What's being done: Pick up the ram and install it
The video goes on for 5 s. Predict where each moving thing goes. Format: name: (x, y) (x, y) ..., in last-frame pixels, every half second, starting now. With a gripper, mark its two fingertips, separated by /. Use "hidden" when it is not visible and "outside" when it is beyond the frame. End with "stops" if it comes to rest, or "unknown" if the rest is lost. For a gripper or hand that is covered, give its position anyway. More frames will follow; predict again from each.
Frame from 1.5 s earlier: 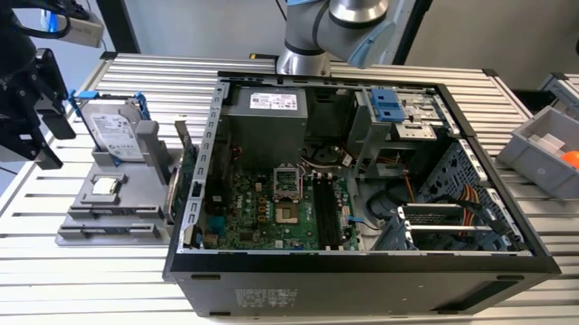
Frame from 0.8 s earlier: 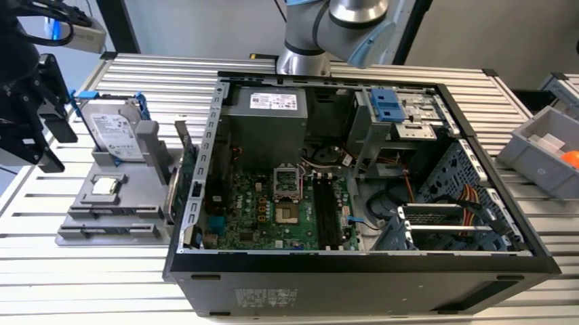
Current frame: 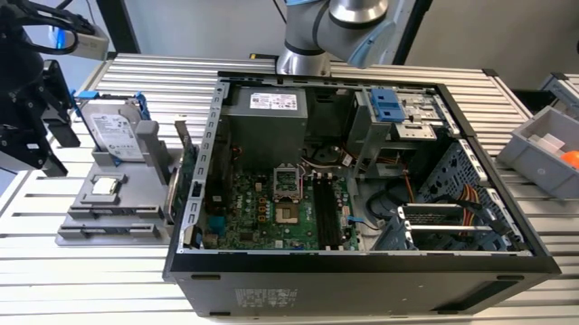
gripper: (72, 128)/(48, 181) (73, 130)/(50, 183) (75, 133)/(52, 185) (76, 135)/(54, 188) (78, 137)/(56, 190) (79, 140)/(57, 192) (80, 141)/(59, 194) (81, 143)/(60, 196) (83, 145)/(62, 198) (83, 148)/(63, 200) (84, 150)/(64, 203)

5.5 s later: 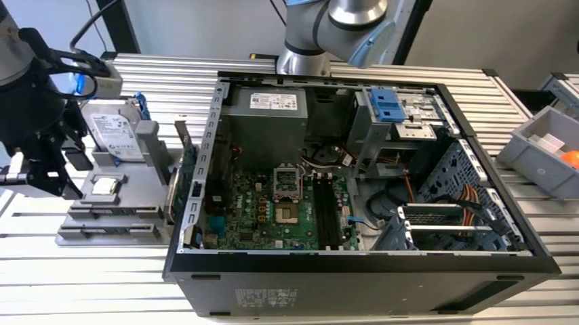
gripper: (85, 153)/(65, 205) (86, 155)/(66, 208) (87, 158)/(67, 210) (88, 160)/(69, 212) (89, 162)/(70, 214) (91, 165)/(72, 216) (93, 168)/(75, 219) (94, 170)/(76, 221) (94, 170)/(77, 222) (96, 173)/(79, 224) (98, 176)/(80, 226)

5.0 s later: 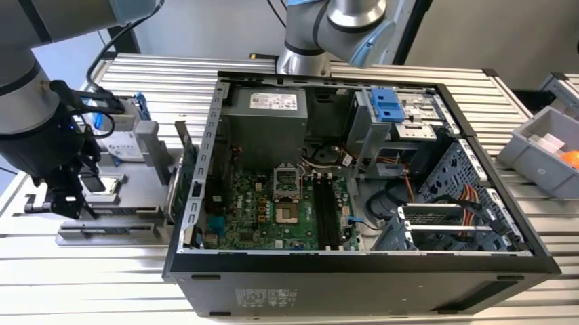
gripper: (98, 176)/(80, 226) (101, 178)/(84, 229) (104, 181)/(88, 232) (105, 185)/(89, 236) (106, 188)/(90, 239) (107, 190)/(91, 241) (108, 193)/(92, 243) (108, 196)/(93, 246) (109, 199)/(93, 250) (111, 202)/(95, 253) (113, 204)/(97, 254)

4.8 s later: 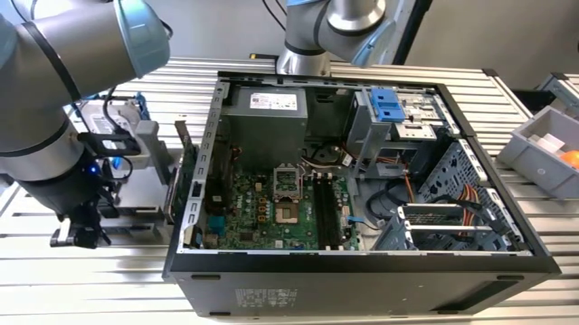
gripper: (112, 203)/(96, 254) (114, 204)/(98, 254) (116, 202)/(100, 251) (117, 202)/(101, 250) (112, 228)/(112, 228) stops

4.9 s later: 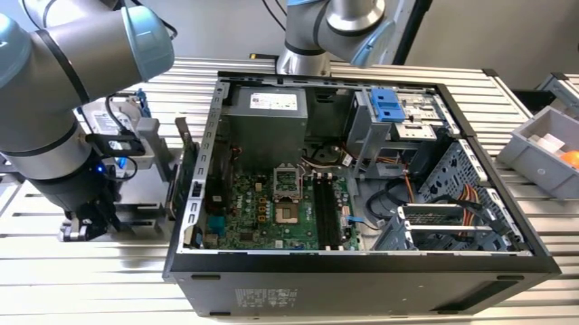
RAM stick: (110, 226) (109, 224) (108, 223) (107, 223) (107, 222) (106, 220) (105, 219) (104, 218) (103, 216) stops
gripper: (112, 228)/(112, 228) (111, 227)/(111, 227) (110, 226)/(110, 226) (110, 225)/(110, 225) (109, 224)/(109, 224) (108, 223)/(108, 223) (107, 222)/(107, 222) (106, 221)/(106, 221) (105, 219)/(105, 219) stops

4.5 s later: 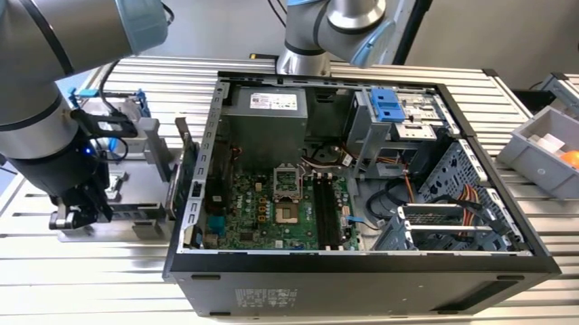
RAM stick: (102, 215) (102, 214) (101, 212) (100, 211) (99, 210) (98, 209) (98, 207) (97, 206) stops
gripper: (104, 218)/(104, 218) (103, 216)/(103, 216) (102, 215)/(102, 215) (101, 213)/(101, 213) (100, 212)/(100, 212) (99, 211)/(99, 211) (98, 209)/(98, 209) (97, 208)/(97, 208) stops

